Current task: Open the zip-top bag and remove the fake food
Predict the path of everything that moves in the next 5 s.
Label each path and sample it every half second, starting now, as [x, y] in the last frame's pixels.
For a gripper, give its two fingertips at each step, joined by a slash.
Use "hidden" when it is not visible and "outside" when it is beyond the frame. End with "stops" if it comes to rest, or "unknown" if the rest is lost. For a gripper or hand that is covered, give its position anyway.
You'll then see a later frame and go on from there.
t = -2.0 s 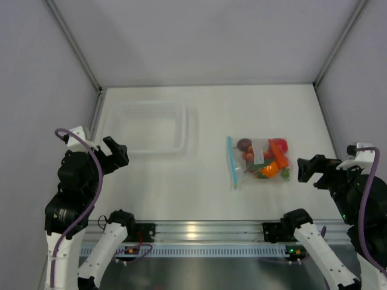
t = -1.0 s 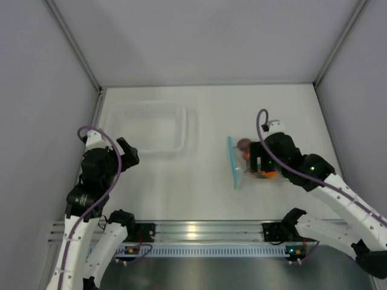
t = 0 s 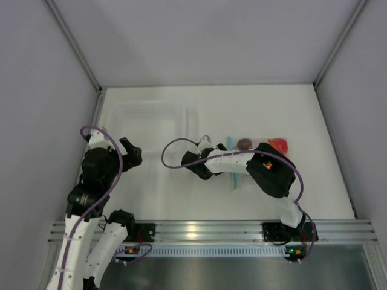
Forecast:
clear zip-top bag of fake food: [259, 161] [259, 160] [251, 161] [234, 171] [231, 172] [235, 171] [232, 173] [229, 178] [225, 182] [224, 183] [222, 182]
robot's left gripper: [119, 157]/[140, 149] [120, 157]/[141, 150] [137, 153]/[155, 152] [165, 132]/[176, 143] [202, 141]/[209, 166] [222, 143]/[228, 169] [224, 145]/[228, 171] [228, 161]/[228, 162] [225, 162]/[225, 162] [218, 157]/[218, 157] [215, 156]/[215, 156]
robot's right gripper: [226, 165]/[236, 158] [237, 157]/[237, 157] [231, 154]/[231, 154] [228, 152]/[228, 152] [232, 159]/[232, 159] [232, 161]/[232, 161] [231, 162]/[231, 162] [229, 162]/[229, 162] [227, 164]/[228, 161] [244, 167]/[255, 149] [257, 177]/[266, 157]

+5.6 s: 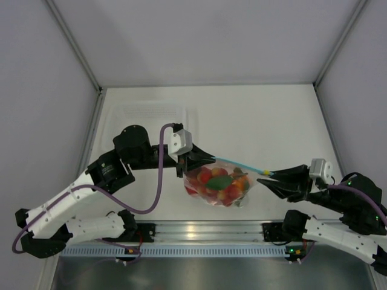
clear zip-top bag of fake food: [220, 181] [224, 182] [228, 183] [231, 183] [230, 185] [226, 187] [227, 188] [228, 188] [226, 187] [224, 188] [223, 190]
robot's left gripper: [215, 159]/[215, 159] [213, 156]/[213, 156] [205, 156]/[207, 160] [207, 149]/[216, 172] [222, 156]/[224, 171] [223, 161]/[224, 171] [226, 161]/[227, 171] [228, 165]/[229, 170] [227, 169]/[227, 169] [217, 173]/[217, 173] [221, 176]/[221, 176]
robot's right gripper: [258, 178]/[259, 173] [258, 171]/[258, 171] [236, 160]/[236, 160] [228, 165]/[228, 165] [226, 169]/[226, 169] [227, 171]/[227, 171] [228, 171]/[228, 171] [229, 171]/[229, 171] [232, 170]/[232, 170] [243, 164]/[243, 164] [228, 181]/[229, 170]

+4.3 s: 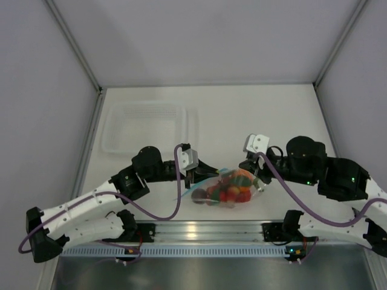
clear zip-top bag of fake food: [224, 187] [224, 189] [222, 193] [215, 192] [214, 192] [214, 193] [212, 193] [211, 196] [211, 199] [214, 198] [215, 196]
robot's left gripper: [219, 172]/[219, 172] [221, 175]/[221, 175] [222, 178]/[222, 178] [216, 175]/[216, 175] [214, 176]/[215, 182] [219, 178]/[220, 181] [217, 177]/[217, 177] [215, 183]/[215, 183] [220, 186]/[220, 186] [219, 187]/[219, 187] [222, 170]/[223, 179]
robot's right gripper: [239, 165]/[239, 165] [232, 178]/[234, 168] [224, 176]/[224, 176] [224, 175]/[224, 175] [226, 177]/[226, 177] [225, 178]/[225, 178] [227, 175]/[227, 175] [245, 176]/[245, 176] [231, 190]/[233, 179] [222, 184]/[222, 184] [224, 178]/[224, 178]

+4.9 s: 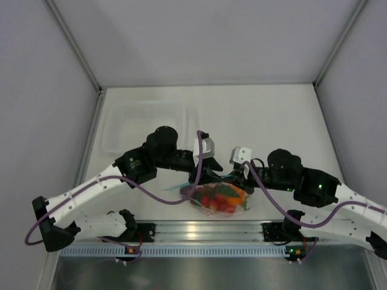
clear zip-top bag of fake food: [215, 196] [216, 196] [216, 196] [216, 196] [228, 192] [244, 194] [250, 196] [252, 199] [252, 201] [249, 202] [248, 203]
robot's left gripper: [223, 171]/[223, 180] [219, 171]/[220, 180] [217, 174]/[217, 180] [219, 177]/[219, 177] [219, 175]/[219, 175] [215, 174]/[215, 174] [204, 177]/[204, 177] [201, 163]/[203, 185] [215, 153]/[220, 175] [225, 163]/[227, 180] [232, 175]/[232, 190]
robot's right gripper: [223, 179]/[223, 179] [226, 179]/[226, 179] [226, 180]/[226, 180] [227, 180]/[227, 180] [238, 176]/[238, 176] [256, 178]/[256, 178] [270, 181]/[270, 181] [266, 184]/[266, 184] [255, 189]/[255, 189] stops

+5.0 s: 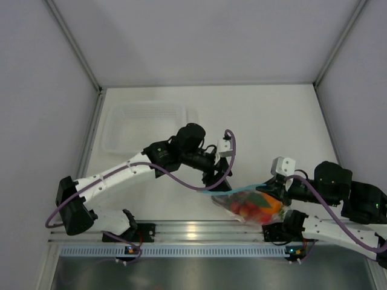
clear zip-top bag of fake food: [248, 203] [249, 197] [249, 192] [244, 188] [231, 170] [221, 156] [224, 155] [223, 156] [231, 157] [224, 164] [221, 165]
robot's left gripper: [232, 176]/[232, 191] [231, 171]/[234, 189] [231, 170]/[234, 189] [235, 175]/[235, 175] [227, 148]/[227, 148] [219, 137]/[219, 137] [220, 140]/[220, 140] [221, 140]/[221, 140] [211, 138]/[211, 138] [196, 157]/[196, 157] [188, 160]/[195, 158]
robot's right gripper: [256, 187]/[256, 187] [257, 183]/[257, 183] [257, 176]/[257, 176] [255, 177]/[255, 177] [259, 158]/[271, 152] [243, 162]/[255, 163] [244, 158]/[255, 160] [252, 150]/[261, 151] [262, 142]/[262, 142] [244, 145]/[244, 145] [231, 147]/[231, 147]

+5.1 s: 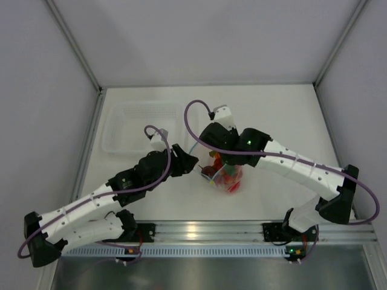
clear zip-top bag of fake food: [221, 166] [222, 166] [225, 169] [226, 170] [229, 171] [231, 172] [232, 171] [236, 171] stops
robot's left gripper: [188, 160]/[197, 159] [204, 162]/[208, 162] [207, 166]/[212, 165] [200, 178]/[210, 177] [199, 186]/[215, 183] [204, 186]/[222, 184] [209, 185]/[220, 184] [214, 186]/[224, 184] [214, 185]/[223, 184] [208, 182]/[217, 181] [210, 186]/[224, 185]
robot's right gripper: [228, 145]/[228, 145] [227, 146]/[227, 146] [229, 146]/[229, 146] [227, 146]/[227, 146] [223, 153]/[223, 153] [218, 158]/[218, 158] [216, 162]/[216, 162] [224, 165]/[224, 165] [222, 166]/[222, 166] [220, 166]/[220, 166] [233, 167]/[233, 167]

